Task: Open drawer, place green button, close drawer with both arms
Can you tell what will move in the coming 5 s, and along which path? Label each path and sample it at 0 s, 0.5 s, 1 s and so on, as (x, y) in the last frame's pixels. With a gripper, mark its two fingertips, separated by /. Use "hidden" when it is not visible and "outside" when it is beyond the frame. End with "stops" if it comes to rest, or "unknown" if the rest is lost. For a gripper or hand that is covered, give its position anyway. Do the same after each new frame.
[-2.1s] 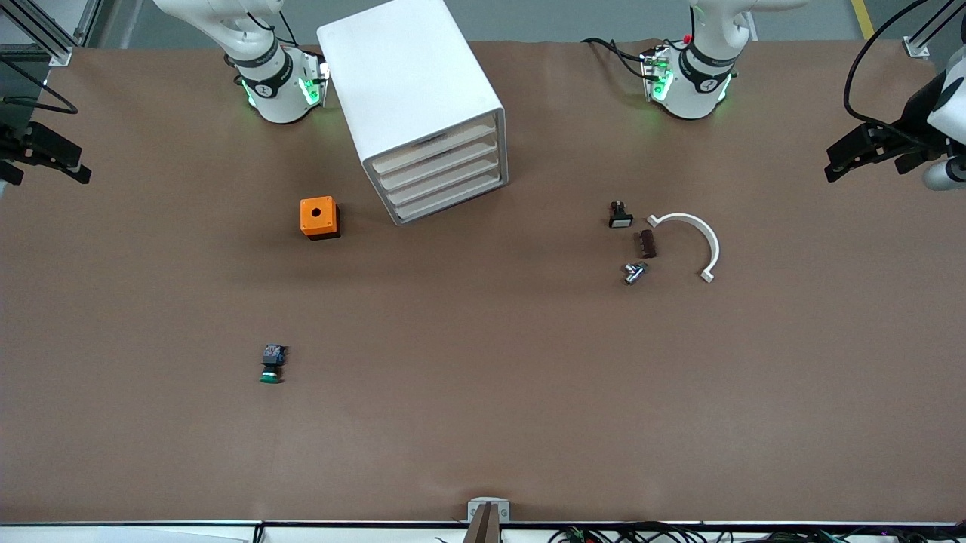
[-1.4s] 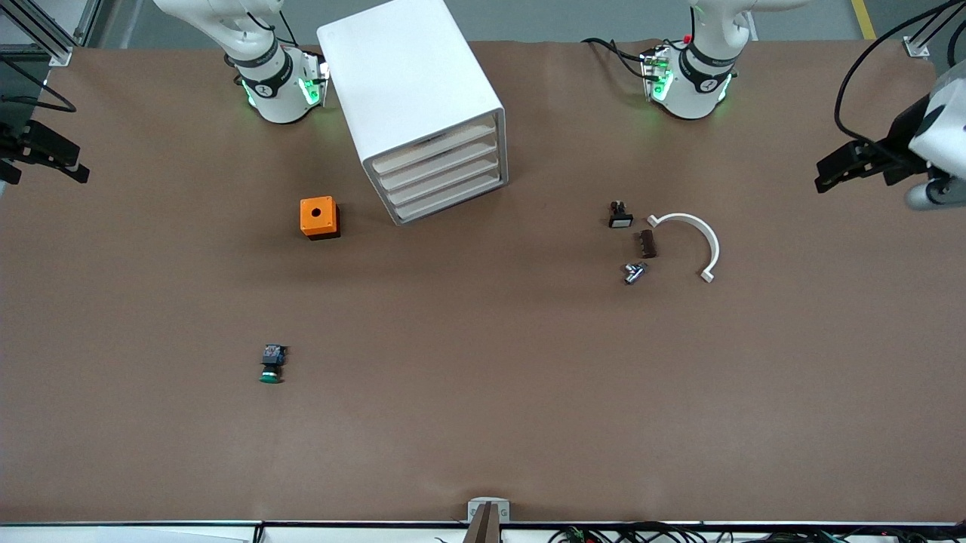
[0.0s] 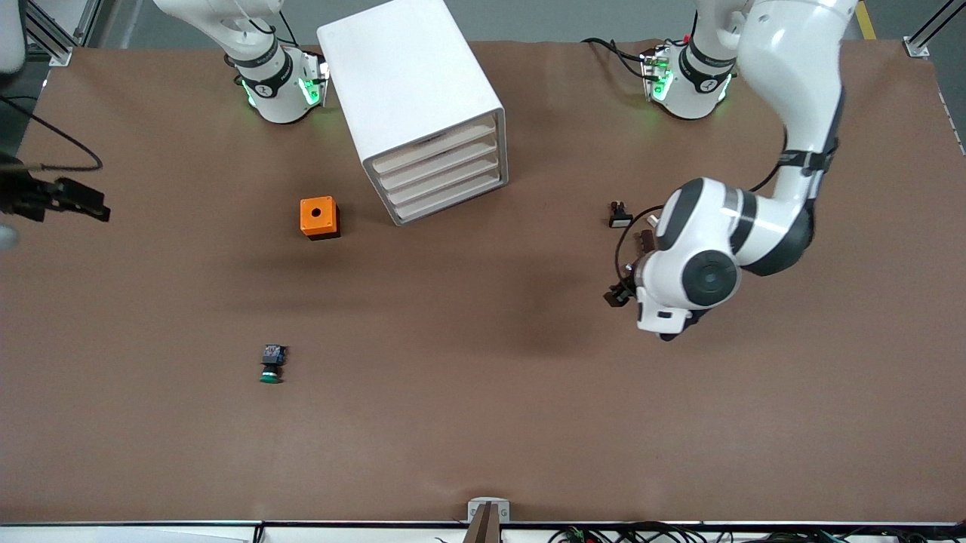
green push button: (273, 363) (273, 363) (273, 363) (273, 363) (273, 363) (273, 363) (274, 363) (274, 355) (273, 344) (366, 280) (442, 236)
white drawer: (429, 157) (429, 157) (429, 157) (429, 157) (429, 157) (430, 160) (446, 190) (454, 206) (457, 213) stops
robot's left gripper: (611, 289)/(645, 261) (551, 266)/(567, 228) (504, 231)/(505, 195) (475, 195)/(470, 171) (467, 187)/(462, 167) (465, 180)/(463, 175) (489, 221)/(488, 217) (502, 249)/(499, 237) (518, 276)/(510, 240) (537, 288)/(528, 249) (548, 289)/(544, 249)
robot's right gripper: (47, 218)/(107, 218) (71, 261)/(124, 271) (150, 294)/(192, 309) (223, 329)/(265, 337) (240, 352)/(280, 355) (247, 358)/(286, 362) (259, 358)/(290, 361) (270, 359)/(286, 361) (272, 333)/(289, 340) (372, 264)/(386, 277) (448, 224)/(459, 239)

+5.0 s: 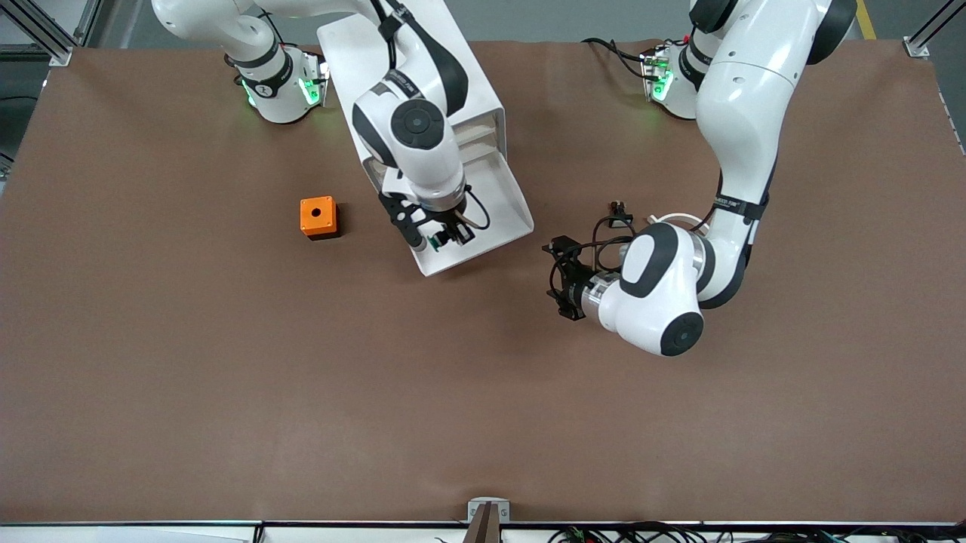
robot's left gripper: (549, 289)/(545, 248) (563, 287)/(562, 245) (565, 286)/(565, 244) (563, 285)/(564, 243) (575, 290)/(582, 245) (580, 292)/(588, 245) (583, 293)/(592, 246) (594, 297)/(604, 249) (612, 307)/(625, 259) (588, 315)/(623, 282) (490, 297)/(528, 280)
robot's right gripper: (451, 224)/(461, 238) (465, 224)/(474, 238) (467, 222)/(476, 237) (451, 218)/(472, 251) (379, 251)/(412, 282) (241, 267)/(286, 287) (123, 266)/(175, 272) (58, 251)/(113, 252) (65, 251)/(120, 252) (43, 245)/(101, 248) (15, 209)/(79, 212)

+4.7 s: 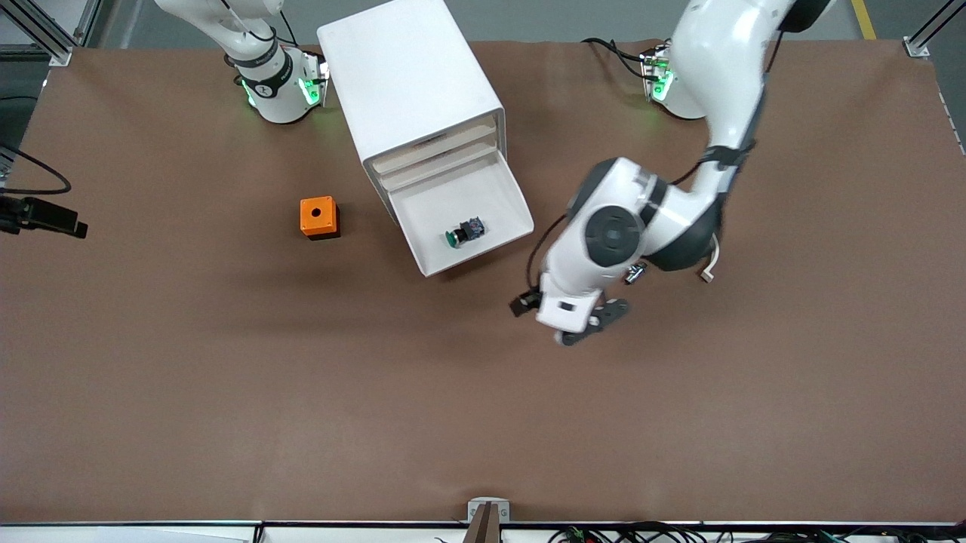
green push button: (465, 232) (465, 232) (453, 215) hidden hidden hidden hidden hidden hidden hidden hidden
white drawer: (457, 213) (457, 213) (447, 194) (439, 177) (430, 161) stops
robot's left gripper: (526, 308)/(565, 286) (471, 285)/(509, 272) (445, 254)/(482, 243) (418, 209)/(453, 198) (417, 210)/(451, 197) (539, 321)/(577, 297) (680, 339)/(726, 319) (713, 320)/(764, 304) (713, 319)/(764, 303) (729, 320)/(780, 304) (782, 319)/(838, 308)
robot's right gripper: (23, 229)/(84, 233) (14, 201)/(80, 205) (20, 182)/(83, 185) (20, 175)/(81, 177) stops

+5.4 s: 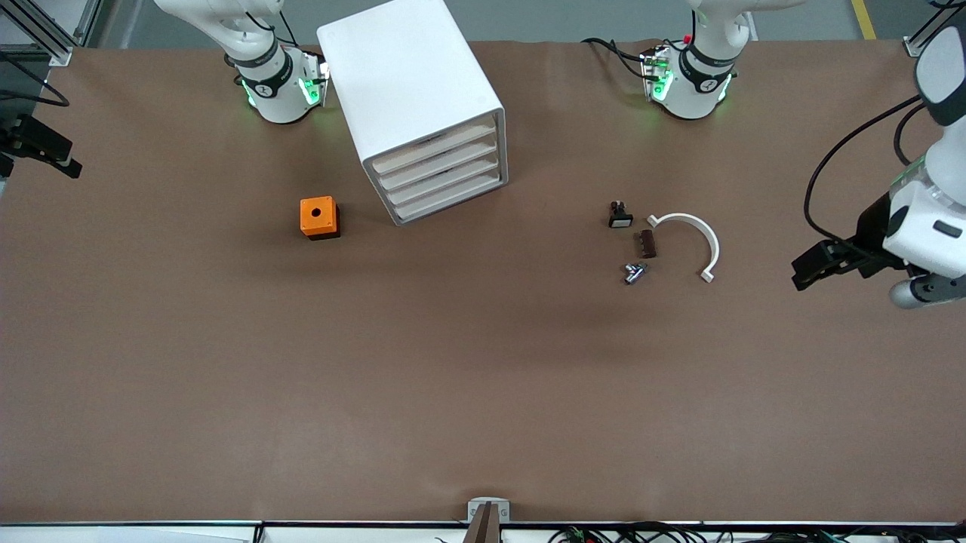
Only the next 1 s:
robot's left gripper: (797, 286)/(857, 275) (827, 218)/(894, 210) (836, 182)/(904, 175)

